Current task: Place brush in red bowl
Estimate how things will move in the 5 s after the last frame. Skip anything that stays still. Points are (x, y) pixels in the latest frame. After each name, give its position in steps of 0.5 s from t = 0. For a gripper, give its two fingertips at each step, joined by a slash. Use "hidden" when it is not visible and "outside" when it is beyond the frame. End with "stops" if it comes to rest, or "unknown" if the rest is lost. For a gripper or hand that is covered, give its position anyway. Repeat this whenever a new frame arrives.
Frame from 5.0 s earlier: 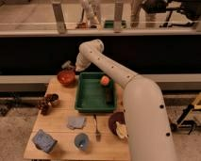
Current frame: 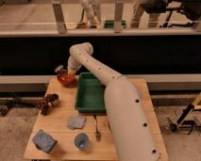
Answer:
brush with grey head and dark handle: (62, 70) (60, 72) (59, 74) (60, 76) (59, 76) (60, 76) (61, 76) (62, 76) (63, 76) (63, 76) (64, 76)
robot's right gripper: (69, 72)/(69, 67) (68, 70)/(68, 69) (67, 71)/(66, 70) (67, 72)/(67, 71) (67, 74)/(67, 73) (68, 74)/(68, 74) (70, 75)/(70, 74) (71, 74)/(71, 73) (71, 75)/(71, 72) (72, 79)/(69, 68) (72, 80)/(67, 66)

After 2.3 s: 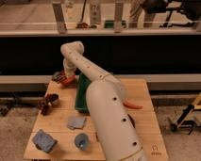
brush with grey head and dark handle: (59, 76) (60, 76) (62, 76) (62, 76) (63, 76) (64, 76) stops
robot's right gripper: (68, 74)/(67, 73) (69, 75)/(69, 74) (71, 75)/(70, 74) (71, 74)/(71, 73) (72, 77)/(70, 70) (72, 80)/(68, 66) (72, 80)/(68, 66) (72, 79)/(70, 63) stops

